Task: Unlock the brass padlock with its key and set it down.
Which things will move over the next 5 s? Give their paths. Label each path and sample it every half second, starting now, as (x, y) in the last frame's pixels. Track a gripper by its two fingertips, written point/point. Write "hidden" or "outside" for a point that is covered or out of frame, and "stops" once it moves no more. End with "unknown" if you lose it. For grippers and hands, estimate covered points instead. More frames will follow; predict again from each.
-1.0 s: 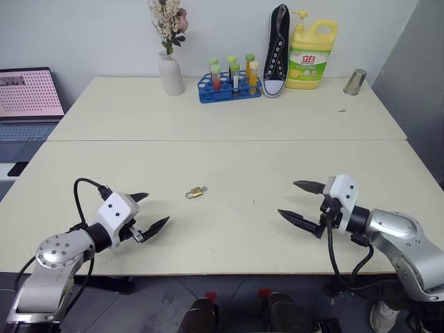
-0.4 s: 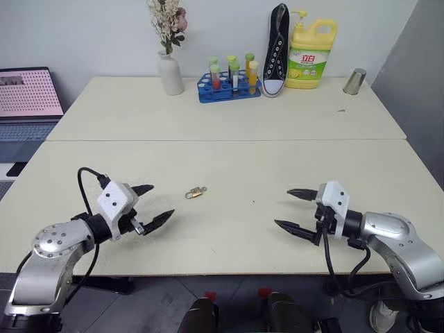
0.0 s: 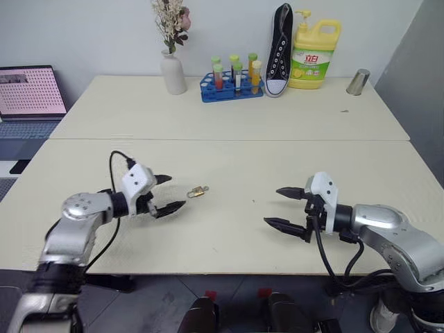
brass padlock: (196, 192) (194, 192) (191, 192) (237, 200) (245, 198) (243, 199) (246, 200) (247, 201) (245, 200) stops
small key: (205, 189) (203, 189) (202, 190) (250, 200) (257, 199) (256, 200) (258, 201) (259, 202) (257, 200) stops
left gripper: (172, 178)/(186, 201) (195, 178)/(205, 200) (198, 187)/(202, 196) (246, 194)/(246, 207) (255, 191)/(253, 203) (254, 192)/(252, 203) (256, 195)/(254, 206) (257, 196)/(255, 206) (256, 194)/(253, 204) stops
right gripper: (275, 191)/(264, 219) (271, 193)/(258, 222) (270, 191)/(256, 219) (279, 189)/(264, 218) (271, 189)/(257, 214) (261, 196)/(250, 214) (255, 199)/(255, 202) (257, 200)/(256, 203) (254, 199)/(254, 201) stops

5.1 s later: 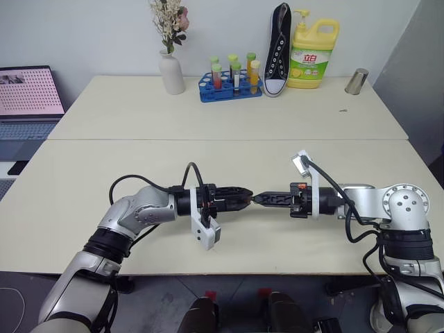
brass padlock: (242, 198) (243, 197) (244, 196) (246, 194) (248, 191) (249, 190) (247, 194) (246, 195) (246, 194) (246, 195) (248, 198)
left gripper: (253, 192)/(250, 203) (254, 191)/(252, 202) (255, 189)/(253, 201) (254, 186)/(253, 203) (250, 183)/(250, 210) (242, 177)/(244, 206) (228, 172)/(230, 174) (244, 191)/(244, 195) (247, 201)/(247, 204) (244, 195)/(245, 198) (235, 200)/(236, 212)
right gripper: (252, 198)/(252, 200) (251, 193)/(247, 200) (251, 186)/(242, 201) (251, 184)/(241, 200) (250, 186)/(245, 196) (250, 188)/(248, 194) (249, 192)/(247, 197) (249, 193)/(246, 199) (249, 192)/(247, 199) (248, 194)/(246, 200) (250, 197)/(248, 204)

